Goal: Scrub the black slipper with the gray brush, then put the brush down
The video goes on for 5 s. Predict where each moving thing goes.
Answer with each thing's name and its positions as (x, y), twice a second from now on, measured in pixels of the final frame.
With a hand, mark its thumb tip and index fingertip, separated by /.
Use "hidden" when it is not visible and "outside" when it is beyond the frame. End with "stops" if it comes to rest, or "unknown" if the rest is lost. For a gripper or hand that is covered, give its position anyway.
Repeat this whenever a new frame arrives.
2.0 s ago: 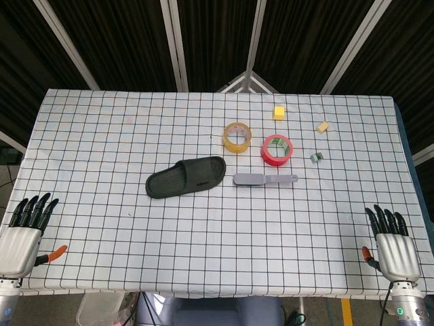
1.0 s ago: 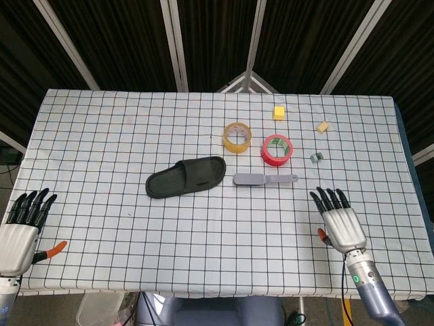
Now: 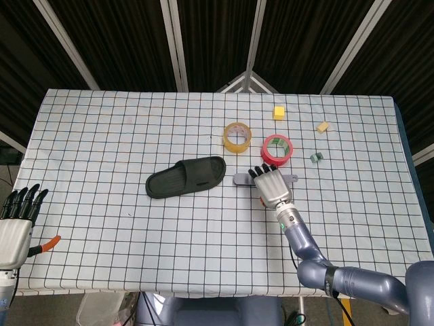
gray brush: (264, 179) (264, 178) (262, 176) (263, 178) (263, 178) (262, 177) (262, 178) (262, 178) (257, 170) (241, 160) (212, 158)
left robot hand: (60, 236)/(47, 190) (58, 234)/(45, 188) (56, 233)/(42, 186) (56, 232)/(41, 185) (56, 232)/(42, 185) (55, 232)/(41, 185) (55, 232)/(40, 185) (56, 233)/(42, 186) (89, 226)/(90, 185) (141, 216)/(150, 177) (155, 215)/(164, 180)
right robot hand: (262, 198)/(249, 170) (260, 195)/(249, 171) (257, 193)/(245, 170) (255, 194)/(244, 170) (254, 193)/(241, 171) (251, 192)/(239, 173) (250, 192)/(240, 173) (248, 190)/(239, 171) (243, 183)/(234, 166) (227, 174)/(218, 155) (199, 173)/(191, 152)

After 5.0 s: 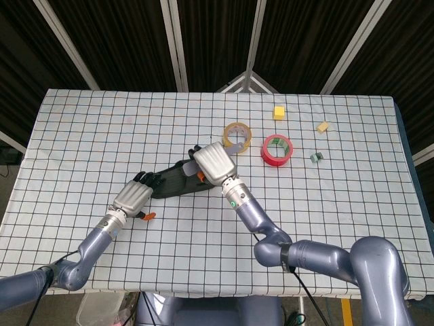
gray brush: (212, 158) (199, 165) (198, 169) (206, 167) (216, 164) (207, 172) (213, 168) (219, 164) (207, 173) (228, 160) (264, 172)
left robot hand: (155, 215)/(164, 180) (155, 215)/(164, 181) (156, 215)/(163, 182) (156, 215)/(164, 182) (156, 215)/(164, 182) (157, 215)/(164, 182) (157, 214)/(164, 182) (157, 214)/(166, 182) (157, 214)/(166, 182) (160, 221)/(171, 185) (120, 230)/(124, 187)
right robot hand: (199, 173)/(191, 152) (187, 179)/(177, 160) (185, 182)/(175, 163) (193, 181)/(183, 162) (202, 177)/(193, 158) (193, 186)/(183, 167) (200, 182)/(190, 163) (205, 179)/(197, 160) (195, 188)/(184, 169) (212, 174)/(204, 153) (247, 183)/(241, 162)

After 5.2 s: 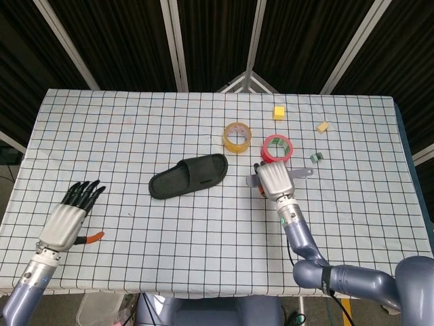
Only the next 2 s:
gray brush: (279, 177) (293, 196) (294, 198) (289, 198) (289, 198)
left robot hand: (104, 233)/(105, 187) (84, 239)/(81, 195) (88, 243)/(88, 199) (80, 245)/(76, 200) (67, 244)/(56, 198)
right robot hand: (260, 186)/(256, 166) (275, 203)/(268, 181) (279, 204)/(268, 178) (287, 207)/(275, 175) (302, 209)/(292, 173)

